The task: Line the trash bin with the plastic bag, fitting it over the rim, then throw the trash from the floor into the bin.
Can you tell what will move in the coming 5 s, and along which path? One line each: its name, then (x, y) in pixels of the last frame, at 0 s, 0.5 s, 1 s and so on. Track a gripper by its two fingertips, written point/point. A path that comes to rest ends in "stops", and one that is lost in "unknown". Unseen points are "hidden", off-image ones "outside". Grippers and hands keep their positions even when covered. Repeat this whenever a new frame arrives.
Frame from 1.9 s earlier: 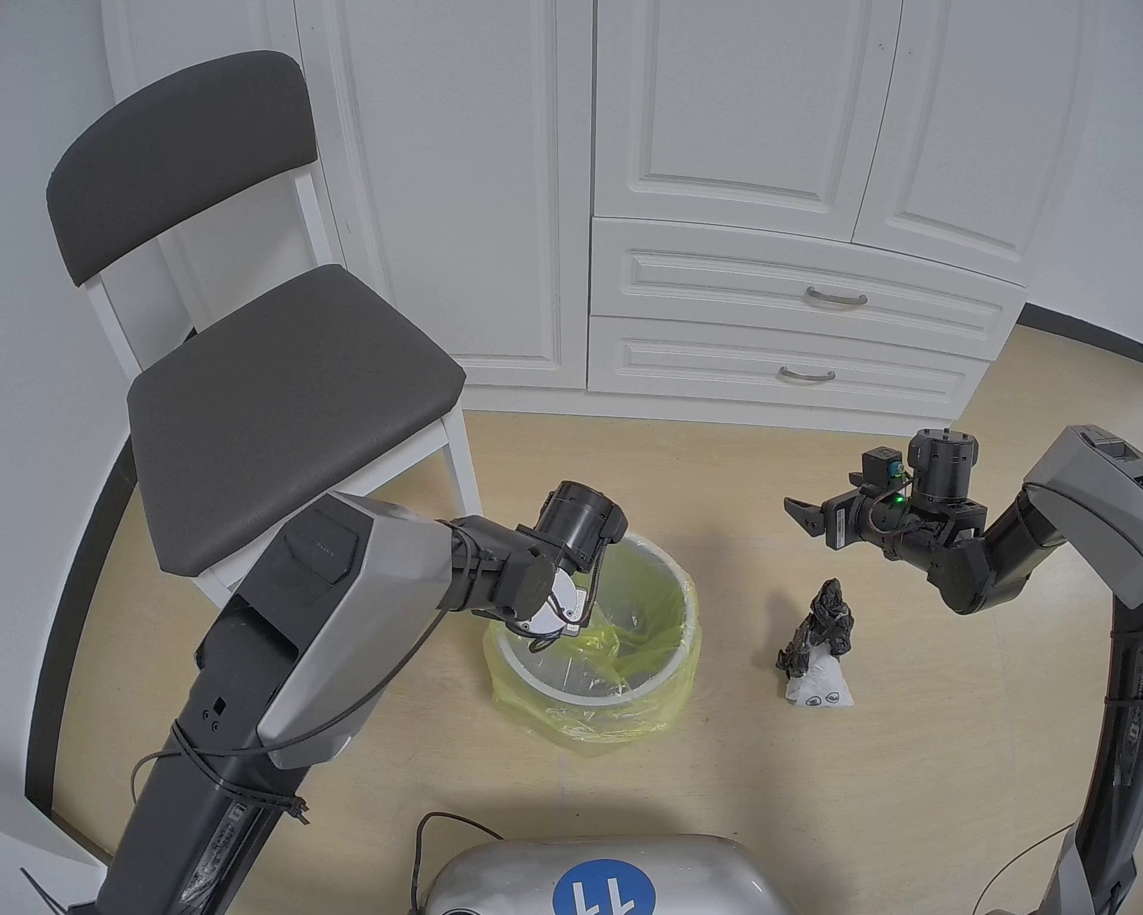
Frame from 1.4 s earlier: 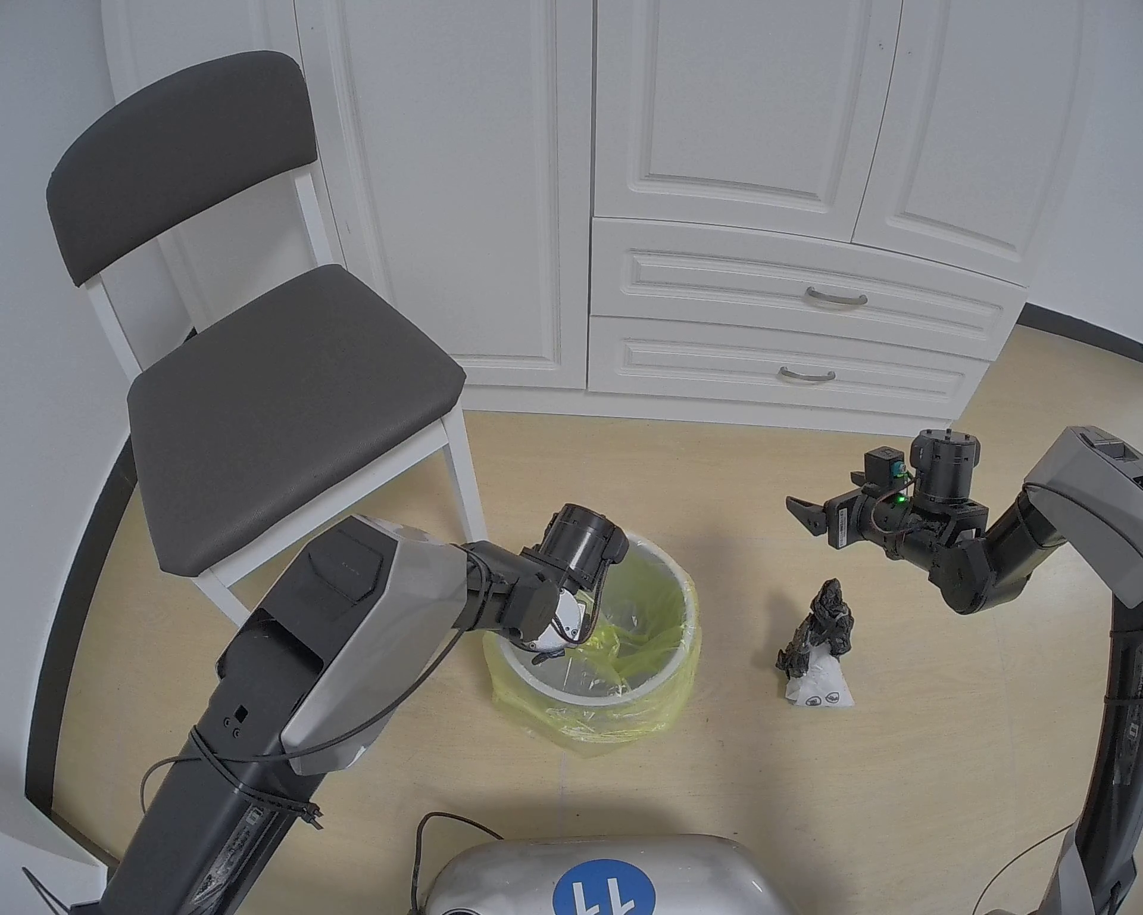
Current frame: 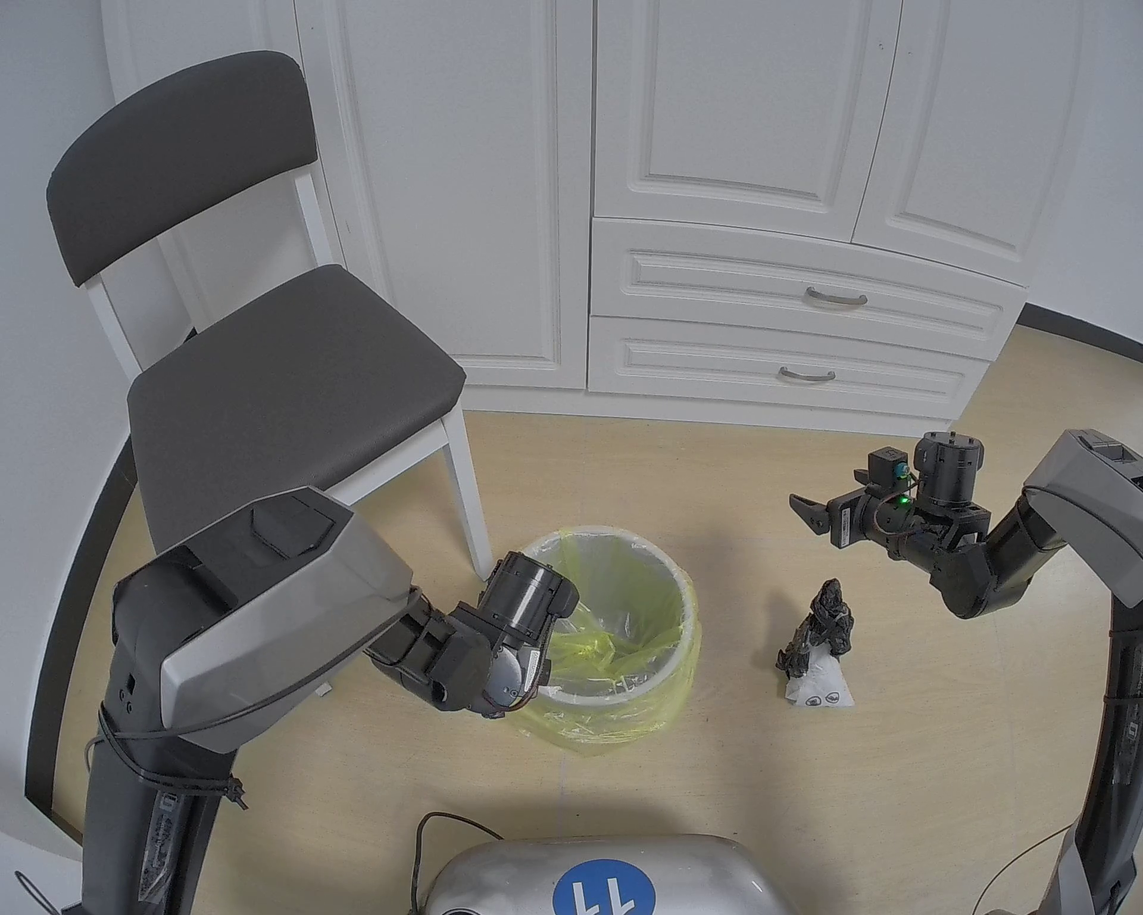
black and white crumpled trash: (818, 649) (818, 649) (818, 649) (818, 649) (818, 649) (818, 649) (821, 647) (824, 646) (834, 642) (869, 615) (902, 574)
robot's left gripper: (442, 648)/(527, 663) (458, 626)/(543, 635) (460, 621)/(553, 635) (389, 590)/(495, 610) (291, 512)/(405, 543) (169, 458)/(268, 474) (157, 449)/(254, 461) (158, 452)/(255, 465) (156, 452)/(253, 467) (142, 442)/(236, 455) (136, 440)/(229, 452)
robot's right gripper: (794, 499)/(856, 476) (798, 506)/(860, 482) (815, 567)/(882, 553) (849, 601)/(922, 596) (823, 554)/(888, 551) (804, 607)/(862, 609) (798, 634)/(849, 638) (816, 633)/(821, 634) (820, 632)/(825, 632) (854, 612)/(859, 611) (885, 578)/(891, 575)

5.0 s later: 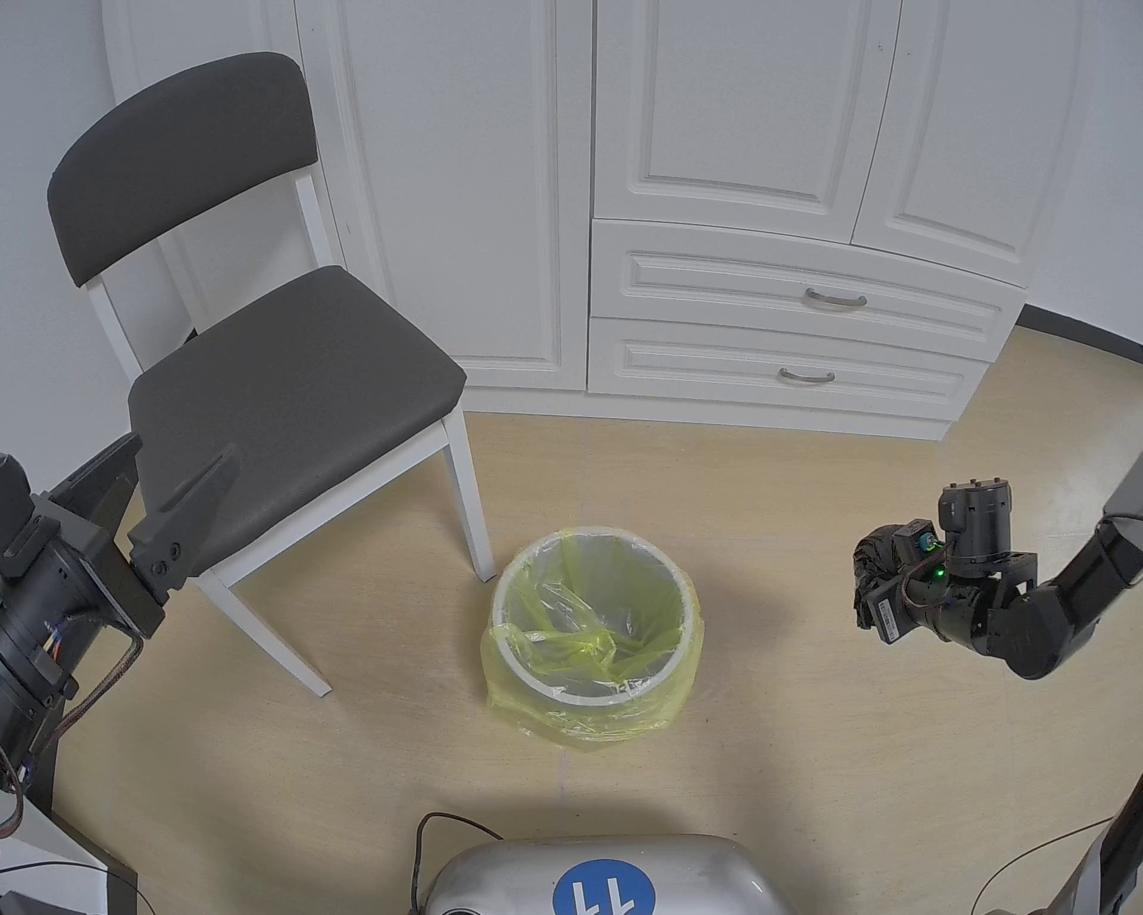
black and white crumpled trash: (902, 574) (910, 519) (902, 440) (783, 414) (664, 388) (602, 449) (588, 515) (595, 574) (598, 596) (601, 618) (600, 629)
robot's left gripper: (136, 440)/(229, 452) (131, 437)/(224, 452) (131, 438)/(225, 457) (124, 433)/(216, 449) (121, 431)/(213, 447) (117, 428)/(208, 443) (117, 427)/(207, 442) (122, 431)/(214, 448) (125, 433)/(217, 450) (137, 438)/(230, 461) (140, 443)/(235, 467)
robot's right gripper: (885, 578)/(891, 575) (911, 536)/(918, 531) (899, 439)/(907, 436) (780, 365)/(788, 364) (659, 392)/(668, 392) (596, 453)/(604, 452) (585, 517)/(592, 517) (595, 568)/(601, 569) (599, 589)/(605, 590) (602, 596)/(608, 599) (609, 640)/(615, 641)

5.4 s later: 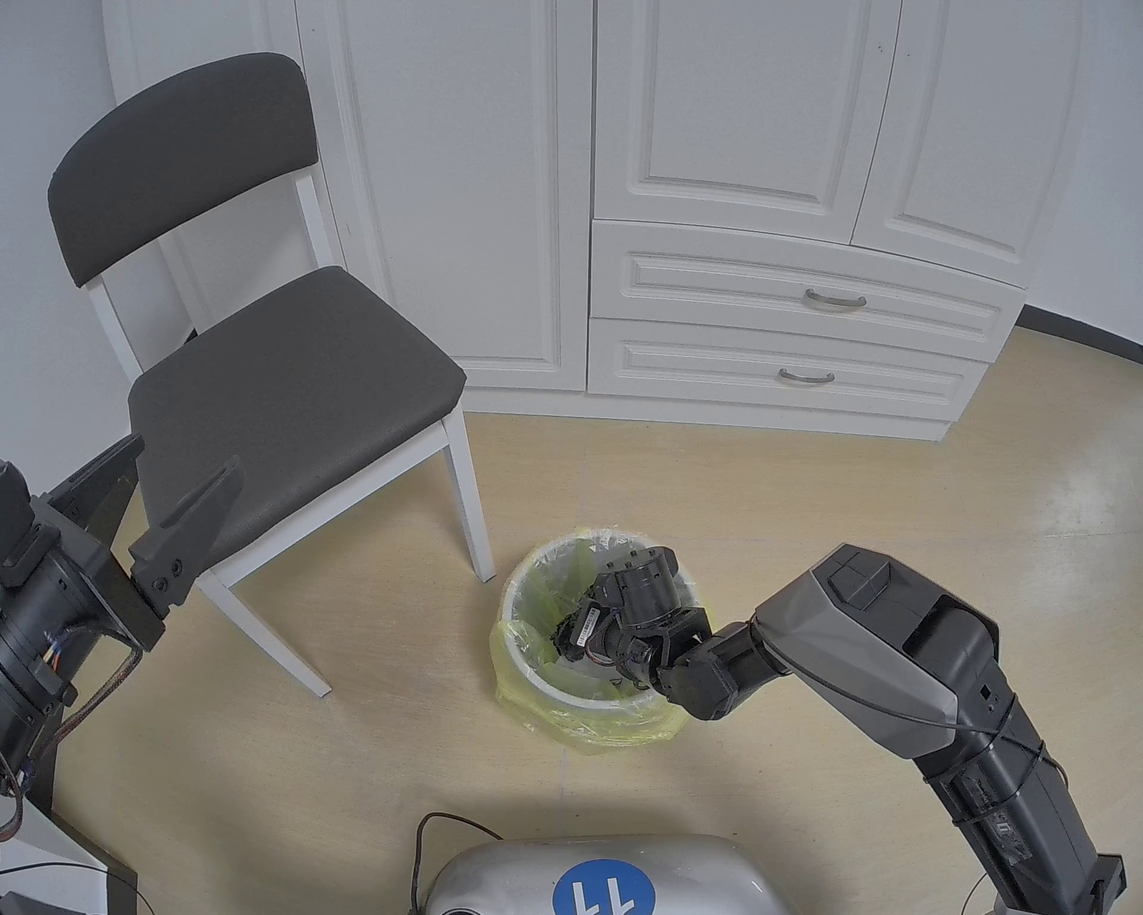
robot's left gripper: (139, 441)/(233, 465) (139, 442)/(233, 466) (139, 443)/(233, 467) (140, 443)/(234, 468) (142, 447)/(236, 472) (153, 458)/(249, 489) (182, 484)/(284, 521) (180, 483)/(279, 501) (168, 451)/(263, 457) (159, 481)/(254, 492) (122, 452)/(211, 456)
robot's right gripper: (599, 620)/(604, 622) (602, 622)/(608, 624) (591, 621)/(621, 630) (571, 610)/(642, 632) (556, 580)/(634, 599) (570, 566)/(659, 569) (637, 509)/(733, 496) (750, 454)/(839, 429) (810, 485)/(891, 465) (880, 507)/(960, 496) (958, 538)/(1035, 534)

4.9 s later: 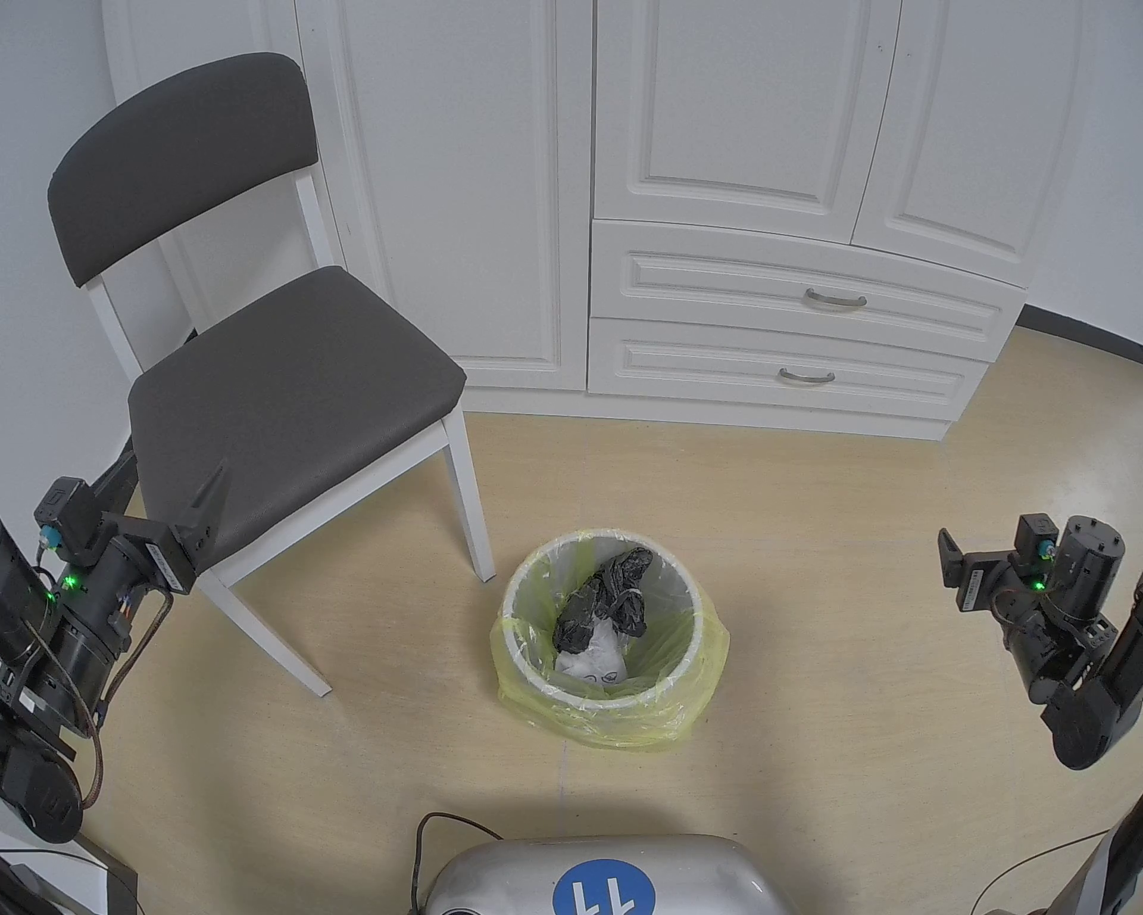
robot's left gripper: (131, 458)/(221, 465) (104, 455)/(191, 459) (50, 454)/(131, 456) outside outside outside outside outside (20, 750)/(96, 778) (24, 751)/(105, 786) (53, 768)/(138, 814)
robot's right gripper: (946, 534)/(1023, 529) (1027, 507)/(1100, 513) (1099, 488)/outside outside outside outside outside outside outside (1141, 702)/outside (1087, 754)/outside

